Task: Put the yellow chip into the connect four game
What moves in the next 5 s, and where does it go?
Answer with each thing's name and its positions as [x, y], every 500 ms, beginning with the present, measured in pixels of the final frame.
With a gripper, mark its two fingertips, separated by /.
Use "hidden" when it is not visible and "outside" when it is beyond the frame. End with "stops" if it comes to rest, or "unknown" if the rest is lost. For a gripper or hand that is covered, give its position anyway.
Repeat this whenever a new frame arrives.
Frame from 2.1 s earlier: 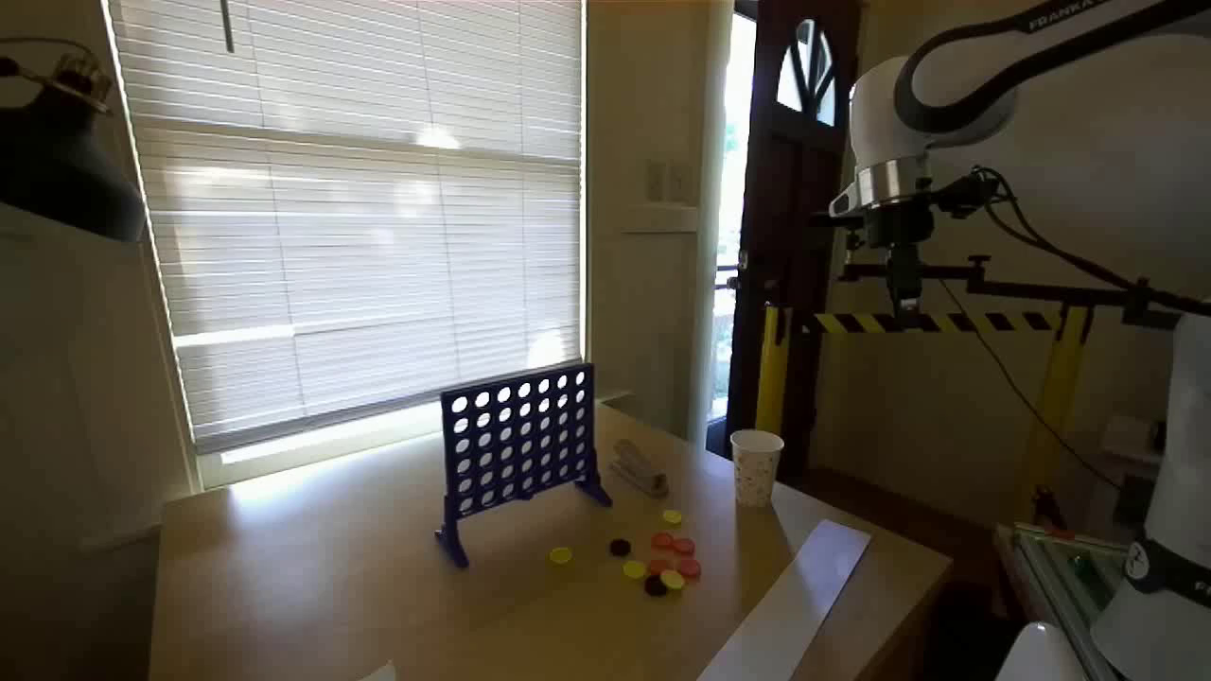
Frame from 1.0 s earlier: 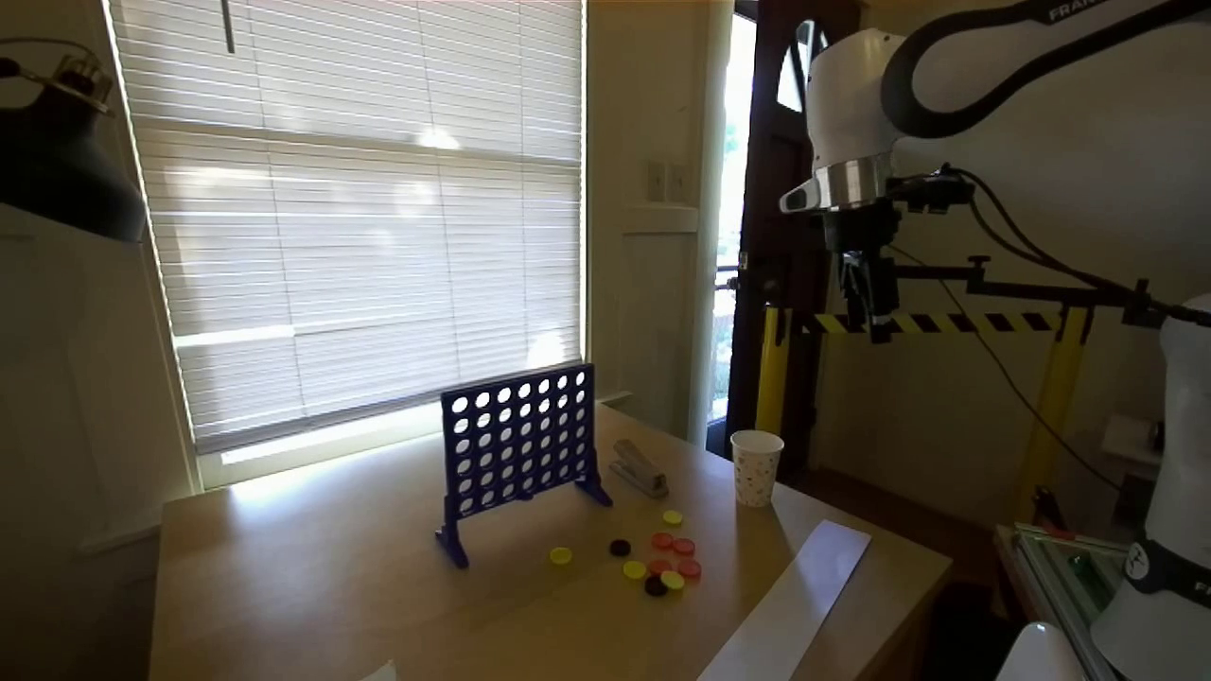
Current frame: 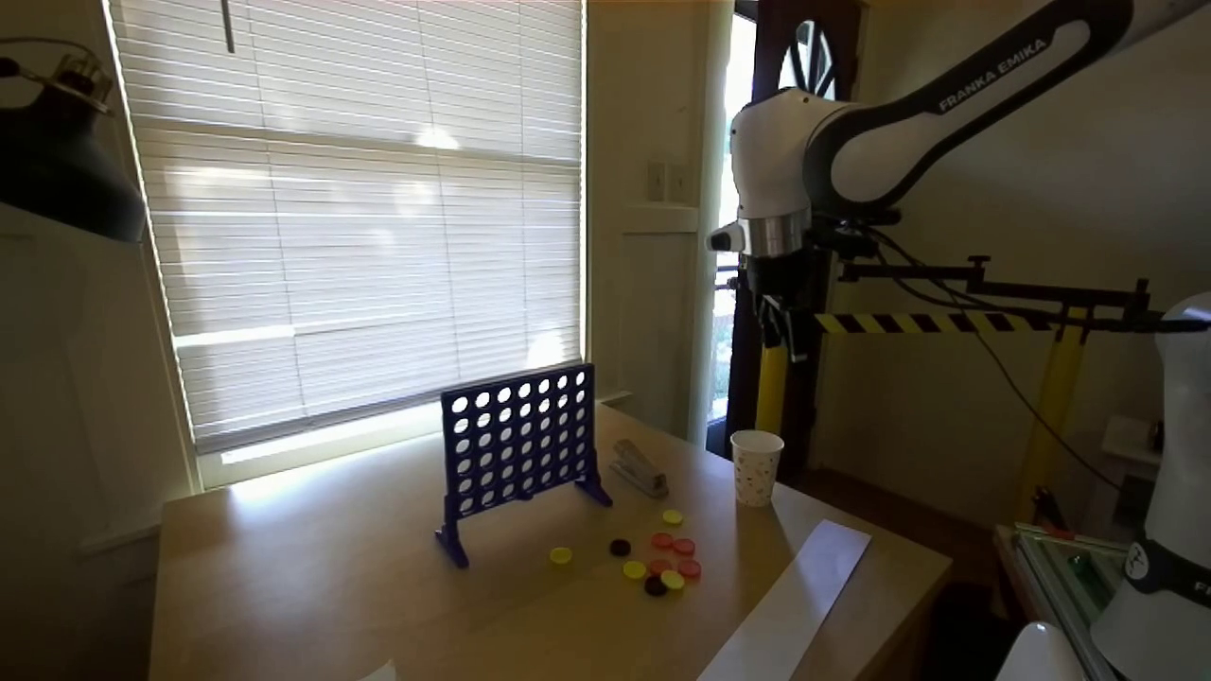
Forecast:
gripper: [772, 345]/[794, 372] [771, 345]/[790, 372] [739, 364]/[734, 393] [735, 420]/[718, 443] [736, 429]/[718, 452] [730, 454]/[714, 479] [724, 475]/[710, 502] [704, 472]/[691, 498] [688, 481]/[675, 508] [686, 480]/[673, 507] [689, 493]/[676, 520]

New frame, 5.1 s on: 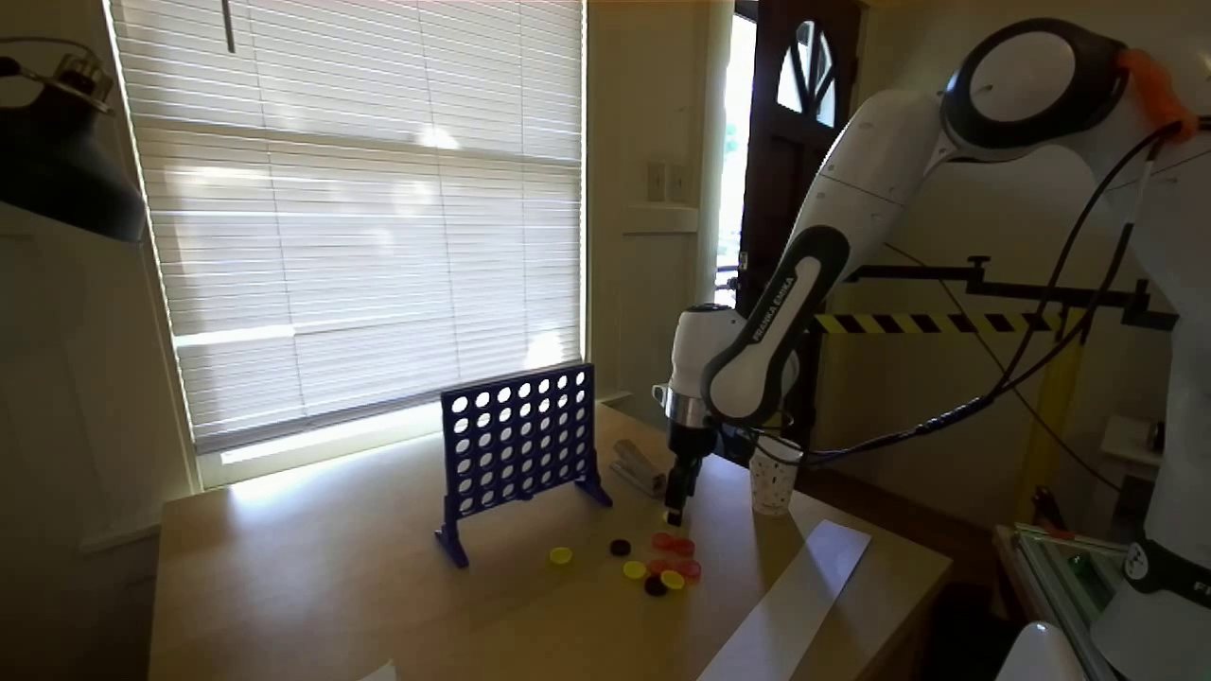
yellow chip: [672, 516] [672, 516] [672, 516] [672, 516] [673, 517] [671, 516] [658, 494] [635, 447] [617, 409] [604, 393] [601, 387]
gripper: [688, 494]/[675, 521] [677, 496]/[664, 523] [663, 501]/[654, 520] [662, 504]/[651, 526] [668, 510]/[661, 525] [673, 511]/[669, 521] [647, 488]/[643, 499] [630, 439]/[626, 450] [614, 393]/[610, 405] [600, 376]/[595, 388] [599, 374]/[594, 386]

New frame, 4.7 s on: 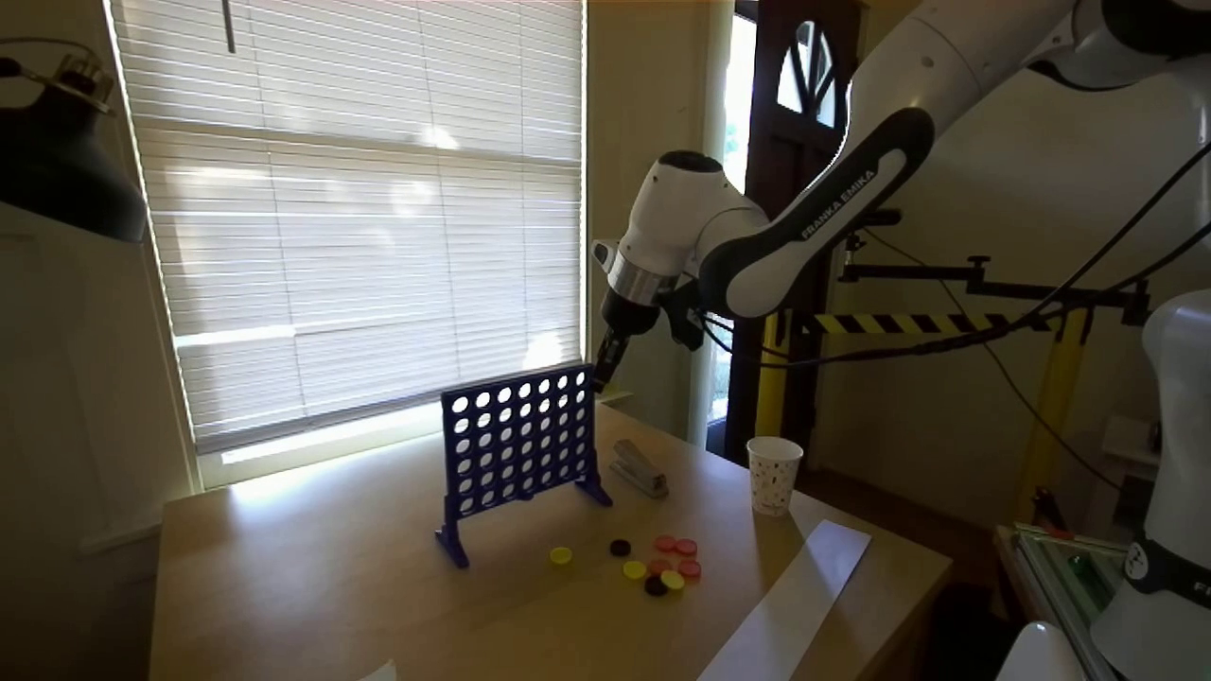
yellow chip: [604, 392] [600, 384] [589, 367] [577, 350] [573, 339] [575, 337] [578, 336] [581, 336] [585, 335] stops
gripper: [600, 376]/[595, 388] [598, 369]/[594, 381] [588, 349]/[583, 363] [574, 334]/[567, 347] [570, 323]/[562, 333] [571, 323]/[562, 334] [575, 321]/[567, 330] [580, 319]/[572, 329] [583, 322]/[574, 331] [587, 328]/[578, 337] [589, 331]/[579, 340]

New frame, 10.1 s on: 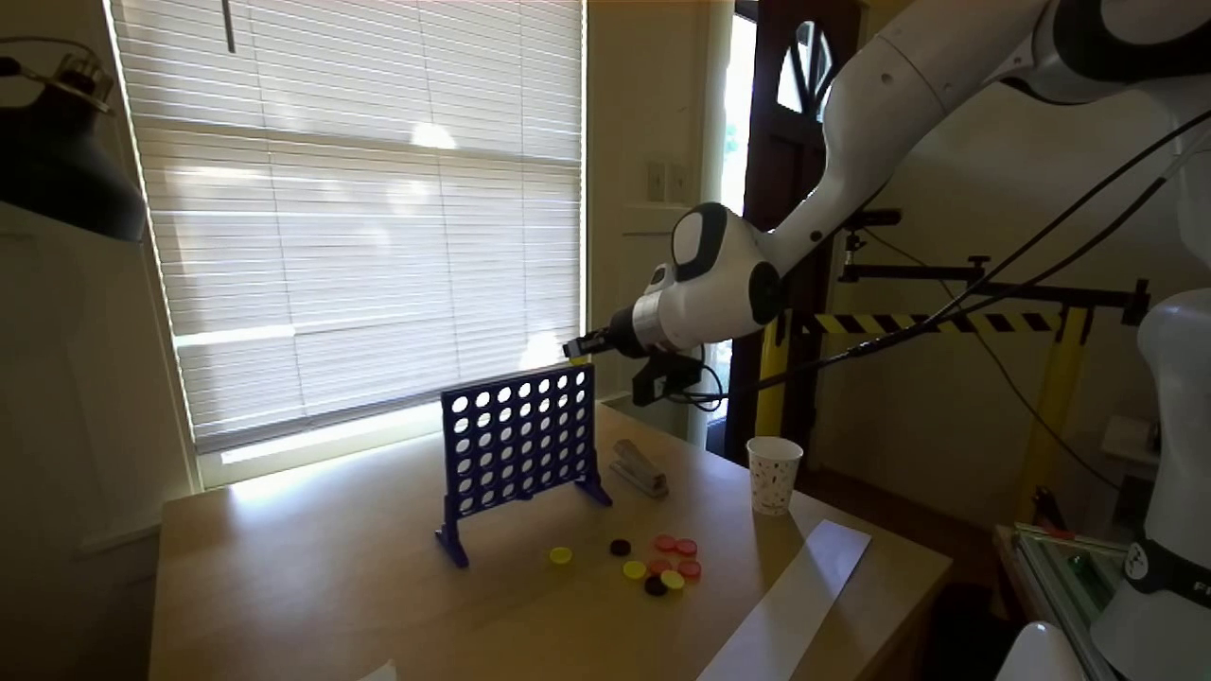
yellow chip: [579, 359] [577, 359] [577, 359] [579, 360] [581, 367] [581, 402] [583, 467] stops
gripper: [580, 348]/[566, 352] [579, 349]/[565, 353] [579, 348]/[565, 352] [580, 349]/[566, 353] [583, 352]/[569, 356] [589, 351]/[566, 358] [599, 348]/[562, 359] [597, 340]/[558, 348] [597, 329]/[556, 330] [598, 341]/[554, 336] [598, 354]/[553, 345]

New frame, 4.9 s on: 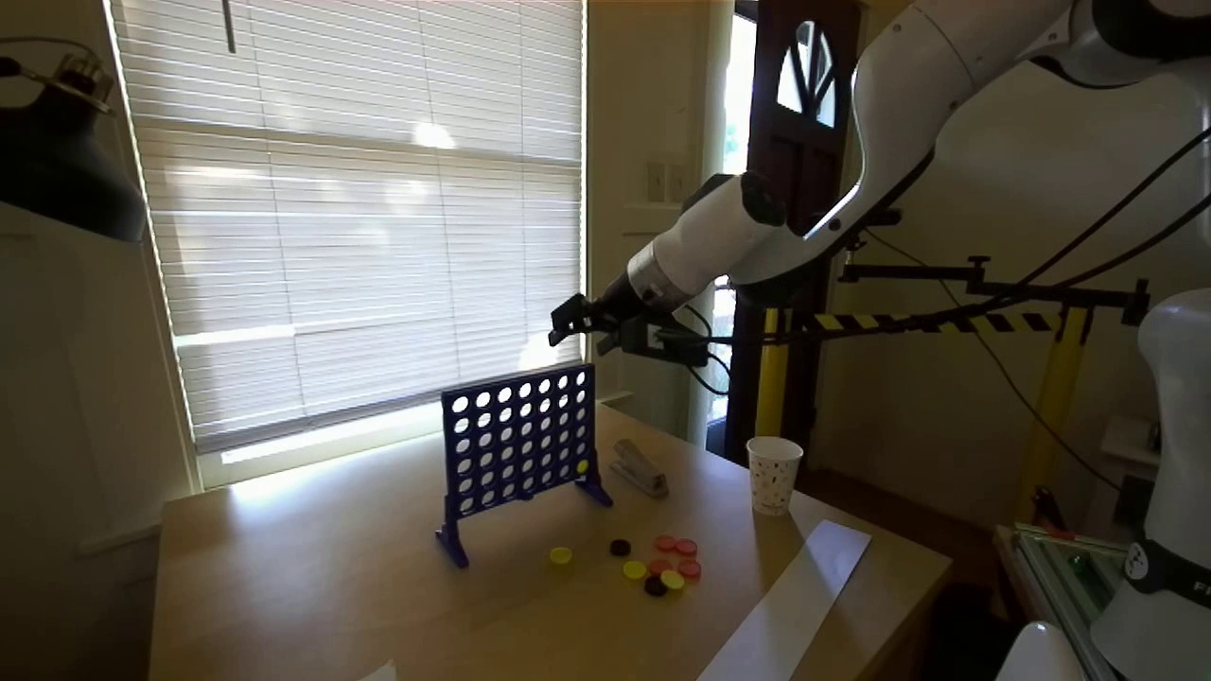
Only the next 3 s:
gripper: [597, 351]/[552, 342] [609, 379]/[562, 370] [602, 380]/[552, 365] [619, 388]/[563, 374] [666, 365]/[613, 361] [687, 346]/[643, 348] [685, 343]/[645, 346]

